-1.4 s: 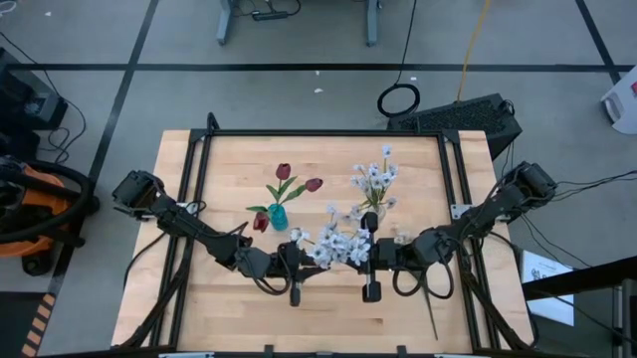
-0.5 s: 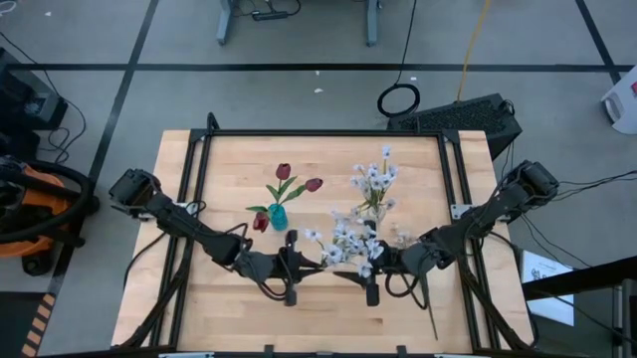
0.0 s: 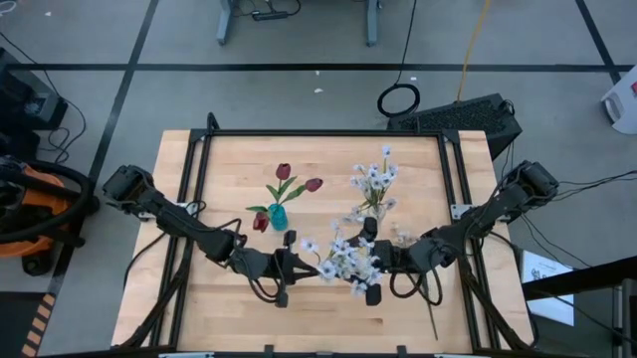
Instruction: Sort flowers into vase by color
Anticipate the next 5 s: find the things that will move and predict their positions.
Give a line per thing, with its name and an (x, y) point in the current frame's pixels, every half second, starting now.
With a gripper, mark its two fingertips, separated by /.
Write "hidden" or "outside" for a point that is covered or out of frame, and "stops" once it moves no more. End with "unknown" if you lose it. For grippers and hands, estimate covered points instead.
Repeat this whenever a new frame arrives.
pale blue-white flower bunch: (344, 262) (345, 260) (347, 259) (347, 257) (348, 254) (366, 250) (399, 245) (423, 225) (454, 177) (466, 160) (443, 174)
red tulip: (263, 217) (263, 217) (263, 217) (263, 217) (263, 217) (263, 217) (265, 216) (271, 214) (278, 209) stops
robot's left gripper: (319, 272)/(319, 274) (320, 275)/(319, 277) (322, 272)/(321, 274) (325, 268)/(325, 270) (325, 268)/(324, 270) (324, 261)/(323, 275) (329, 248)/(330, 268) (349, 248)/(350, 269) (355, 239)/(357, 258) stops
robot's right gripper: (332, 273)/(332, 246) (333, 282)/(330, 251) (334, 287)/(328, 255) (326, 277)/(322, 252) (325, 267)/(324, 259) (336, 256)/(336, 255) (377, 244)/(377, 244) (402, 230)/(403, 229) (431, 180)/(431, 180) (436, 170)/(436, 170) (416, 182)/(416, 182)

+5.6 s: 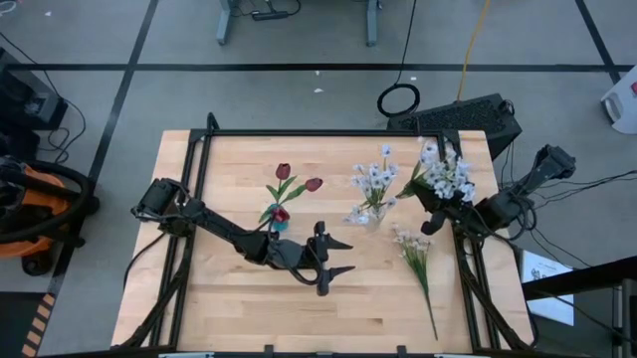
pale blue-white flower bunch: (437, 179) (432, 182) (435, 181) (431, 184) (424, 187) (419, 189) (418, 189) (417, 189) (419, 187) (418, 188) (412, 191)
robot's right gripper: (411, 183)/(411, 183) (408, 186)/(408, 185) (410, 185)/(410, 185) (407, 190)/(407, 190) (403, 189)/(403, 189) (398, 193)/(398, 193) (397, 193)/(397, 193) (397, 193)/(397, 193) (399, 191)/(399, 191) (397, 192)/(397, 192) (392, 191)/(392, 191)

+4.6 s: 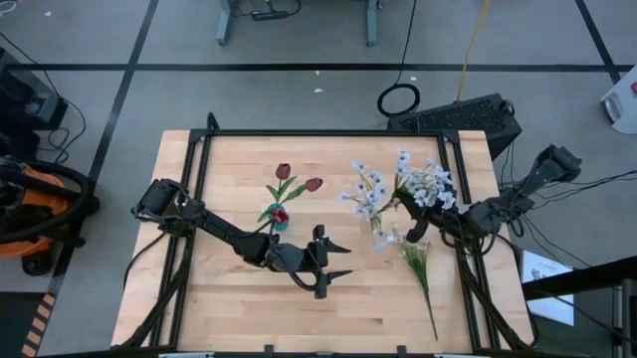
pale blue-white flower bunch: (417, 188) (411, 191) (406, 195) (404, 198) (402, 202) (401, 205) stops
robot's right gripper: (397, 191)/(397, 191) (391, 192)/(391, 192) (386, 193)/(386, 193) (386, 194)/(387, 192) (385, 202)/(391, 192) (387, 209)/(395, 196) (388, 222)/(395, 206) (395, 249)/(402, 239) (412, 265)/(423, 254) (414, 272)/(429, 261) (413, 270)/(429, 259)

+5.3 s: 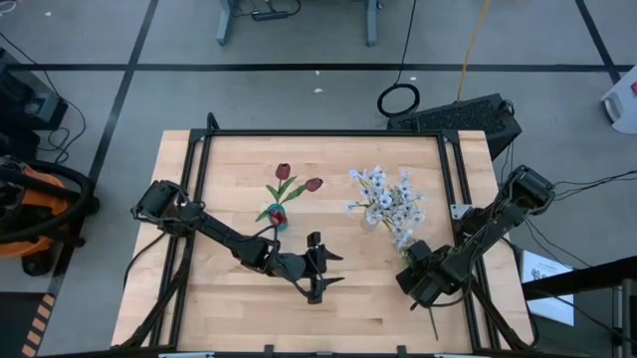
white flower bunch with long green stem: (418, 268) (418, 271) (401, 291) (379, 277) (350, 278) (337, 271) (341, 264) (331, 263) (343, 263) (366, 268) (388, 274)
robot's left gripper: (343, 260)/(343, 278) (342, 263)/(342, 282) (342, 277)/(342, 297) (347, 280)/(346, 301) (354, 273)/(352, 295) (357, 272)/(354, 293) (358, 277)/(358, 279) (357, 274)/(357, 275) (366, 271)/(366, 272) (368, 270)/(368, 271) (367, 265)/(365, 278)
robot's right gripper: (409, 273)/(423, 264) (412, 267)/(414, 266) (397, 295)/(397, 295) (375, 283)/(375, 282) (347, 284)/(347, 283) (335, 277)/(335, 276) (340, 268)/(341, 264) (371, 289)/(373, 270) (366, 289)/(370, 271) (361, 275)/(362, 271) (366, 274)/(366, 274)

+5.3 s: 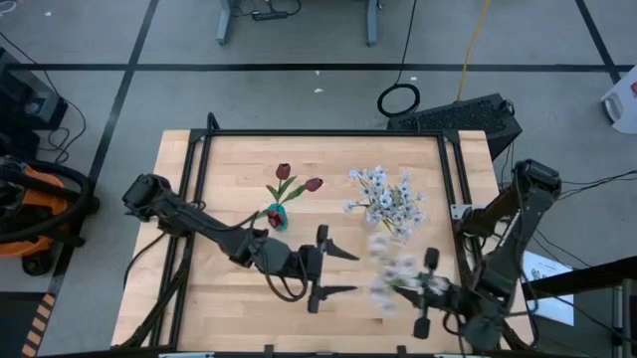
white flower bunch with long green stem: (401, 277) (413, 255) (385, 246) (357, 248) (351, 249) (347, 258) (345, 259) (348, 250) (352, 239) (356, 229) (358, 222)
robot's left gripper: (359, 260)/(357, 288) (367, 263)/(367, 289) (361, 232)/(370, 258) (361, 228)/(370, 250) (365, 240)/(366, 242) (359, 236)/(366, 254) (358, 242)/(362, 253) (360, 246)/(361, 248) (360, 242)/(361, 243) (365, 224)/(366, 226) (368, 215)/(369, 217)
robot's right gripper: (385, 283)/(385, 283) (385, 263)/(385, 263) (370, 242)/(370, 242) (361, 236)/(361, 235) (360, 236)/(361, 236) (360, 236)/(361, 236) (360, 236)/(361, 236) (362, 253)/(367, 246) (377, 274)/(384, 261) (377, 243)/(387, 231) (372, 231)/(387, 216)

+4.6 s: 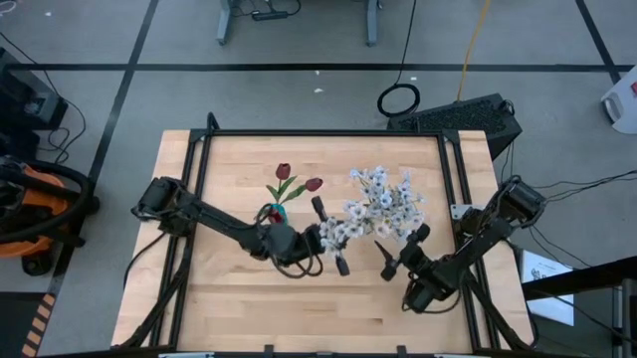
white flower bunch with long green stem: (356, 226) (359, 221) (361, 216) (362, 213) (363, 212) (364, 212) stops
red tulip: (274, 216) (275, 214) (277, 212) (278, 210) (279, 208) (279, 207) (281, 205) (283, 202) (282, 204) (279, 208) (276, 212)
robot's left gripper: (366, 222)/(367, 223) (368, 216)/(369, 218) (370, 212)/(370, 214) (370, 209)/(370, 211) (371, 206)/(371, 208) (371, 207)/(372, 208) (372, 208)/(373, 210) (371, 208)/(372, 210) (362, 205)/(368, 221) (355, 208)/(364, 227) (364, 214)/(365, 217)
robot's right gripper: (376, 241)/(387, 228) (372, 230)/(387, 215) (370, 220)/(384, 209) (366, 214)/(380, 204) stops

